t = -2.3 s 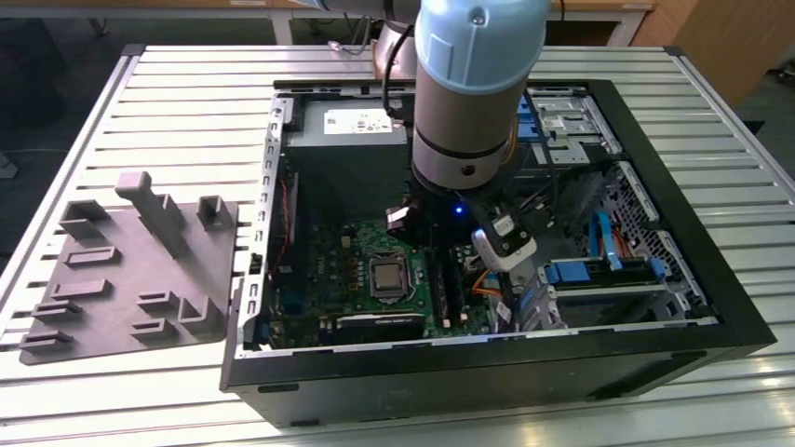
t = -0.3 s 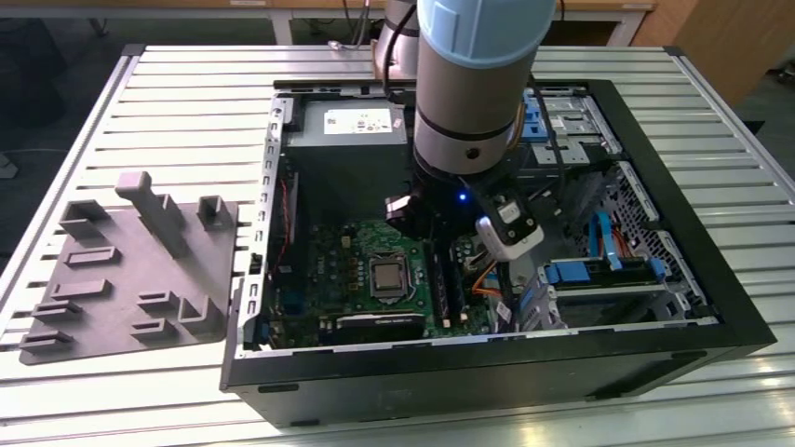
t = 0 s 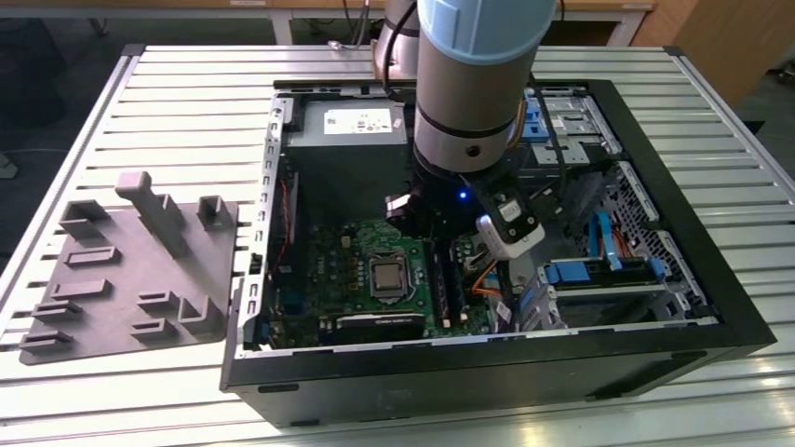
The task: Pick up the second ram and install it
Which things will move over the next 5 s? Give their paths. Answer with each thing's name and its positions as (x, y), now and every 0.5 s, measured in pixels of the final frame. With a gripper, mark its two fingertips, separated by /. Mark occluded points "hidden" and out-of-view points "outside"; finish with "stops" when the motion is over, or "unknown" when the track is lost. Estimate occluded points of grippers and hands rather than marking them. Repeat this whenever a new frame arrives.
gripper: (445, 250)/(437, 251) (445, 250)/(437, 251) (443, 250)/(439, 250) (442, 250)/(441, 250) (442, 250)/(441, 250) (441, 248)/(441, 248) (441, 246)/(440, 246) (440, 243)/(440, 243) (440, 240)/(439, 240) stops

